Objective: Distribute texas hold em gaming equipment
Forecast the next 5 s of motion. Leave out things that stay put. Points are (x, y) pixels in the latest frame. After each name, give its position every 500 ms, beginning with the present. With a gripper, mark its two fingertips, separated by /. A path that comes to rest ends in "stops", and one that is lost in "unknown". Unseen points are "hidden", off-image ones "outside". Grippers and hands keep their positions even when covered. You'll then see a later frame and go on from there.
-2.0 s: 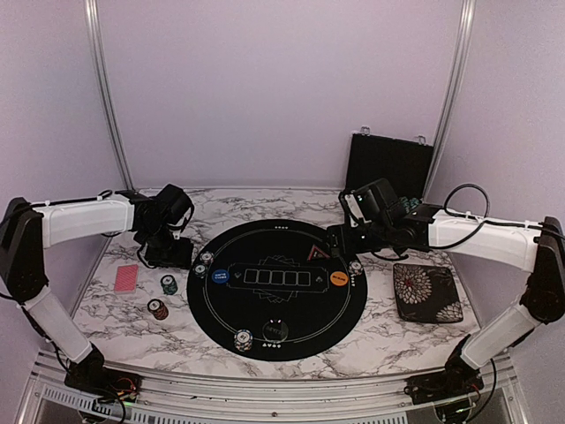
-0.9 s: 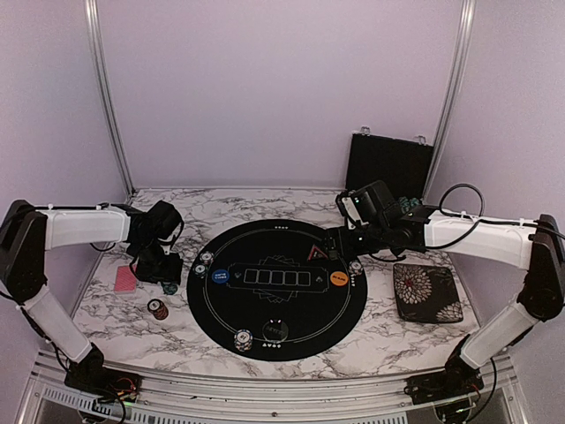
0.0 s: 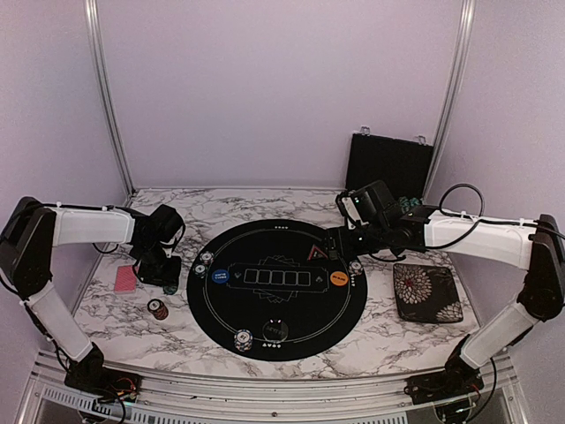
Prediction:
green poker chip stack: (168, 282) (168, 282) (168, 282) (168, 280) (168, 279) hidden hidden hidden (300, 300) stops
left gripper: (169, 287)/(172, 276) (169, 287)/(172, 276) (168, 287)/(171, 276) (168, 285)/(171, 274) (179, 281)/(183, 269) (213, 276)/(218, 265) (267, 286)/(273, 275) (300, 303)/(305, 291) (300, 307)/(305, 294) (305, 294)/(314, 277) (243, 255)/(248, 237)
right gripper: (333, 258)/(328, 240) (333, 258)/(328, 240) (333, 258)/(328, 240) (333, 258)/(328, 240) (333, 260)/(329, 242) (337, 265)/(333, 246) (352, 270)/(347, 252) (363, 274)/(358, 255) (364, 275)/(359, 256) (364, 274)/(358, 255) (318, 284)/(312, 266)

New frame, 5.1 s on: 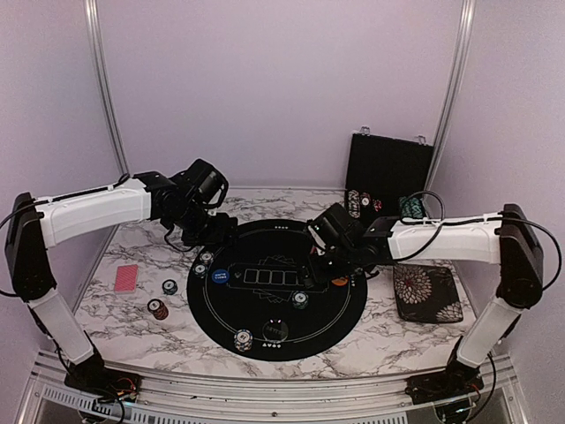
left gripper: (230, 247)/(235, 229) (222, 249)/(225, 230) stops
right gripper: (308, 286)/(303, 269) (299, 302)/(294, 284) (296, 308)/(291, 291) (297, 308)/(292, 293) (297, 309)/(293, 295) (297, 311)/(293, 297) (308, 310)/(305, 296) (327, 305)/(323, 291) (343, 297)/(340, 283) (353, 290)/(351, 277) (357, 288)/(354, 274)

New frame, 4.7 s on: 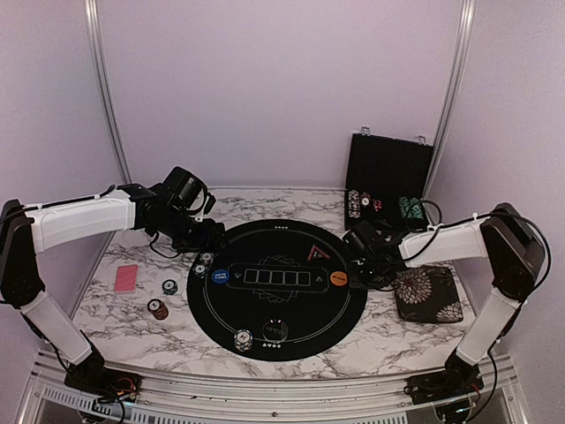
left gripper: (220, 251)/(222, 232) (220, 251)/(222, 232) (221, 252)/(223, 233) (221, 252)/(223, 233) (218, 253)/(221, 234) (216, 254)/(219, 236) (199, 266)/(201, 248) (181, 278)/(184, 261) (174, 286)/(177, 269) (173, 292)/(176, 275) (171, 294)/(175, 279)
right gripper: (357, 288)/(354, 275) (357, 287)/(355, 274) (358, 288)/(355, 273) (360, 290)/(355, 273) (350, 282)/(346, 264) (341, 273)/(337, 255) (333, 270)/(328, 252) (327, 269)/(323, 251) (327, 269)/(323, 250) (329, 269)/(325, 250) (332, 270)/(327, 251)

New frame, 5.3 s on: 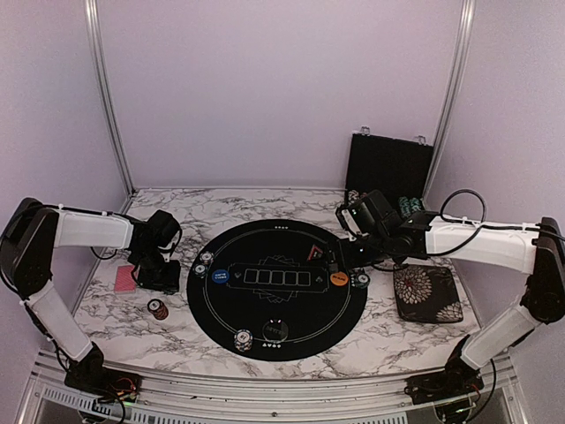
left gripper: (169, 293)/(173, 281) (169, 292)/(172, 281) (170, 290)/(173, 279) (172, 289)/(176, 277) (184, 298)/(189, 286) (197, 307)/(203, 296) (208, 324)/(216, 313) (218, 342)/(227, 330) (220, 345)/(230, 333) (219, 347)/(230, 333) (218, 350)/(232, 334)

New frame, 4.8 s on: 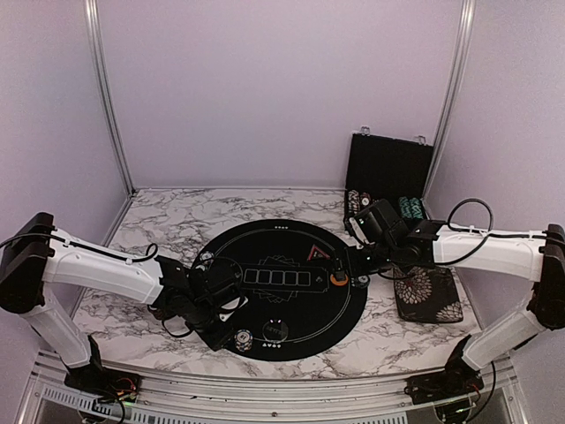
left gripper: (218, 349)/(231, 333) (218, 352)/(233, 335) (217, 353)/(233, 336) (216, 353)/(232, 336) (210, 347)/(226, 330) (200, 321)/(210, 305) (175, 296)/(180, 279) (162, 301)/(167, 284) (156, 306)/(161, 288) (159, 309)/(163, 293) (160, 312)/(164, 296)

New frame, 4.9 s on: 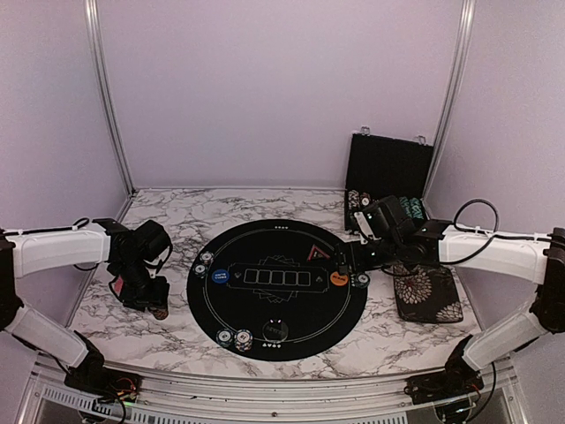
red and black poker chip stack: (155, 307) (155, 307) (155, 307) (155, 307) (155, 307) (156, 301) (159, 294) hidden hidden hidden (196, 284)
left gripper: (160, 312)/(164, 295) (159, 313)/(163, 298) (158, 313)/(162, 300) (157, 313)/(162, 301) (157, 312)/(162, 300) (158, 307)/(162, 295) (164, 297)/(168, 285) (179, 288)/(183, 276) (190, 290)/(196, 278) stops
right gripper: (343, 275)/(338, 256) (346, 278)/(341, 259) (348, 279)/(344, 261) (349, 279)/(345, 261) (350, 279)/(345, 261) (350, 280)/(345, 261) (350, 280)/(345, 261) (351, 279)/(347, 260) (355, 279)/(350, 260) (357, 280)/(353, 261) (360, 281)/(356, 263)

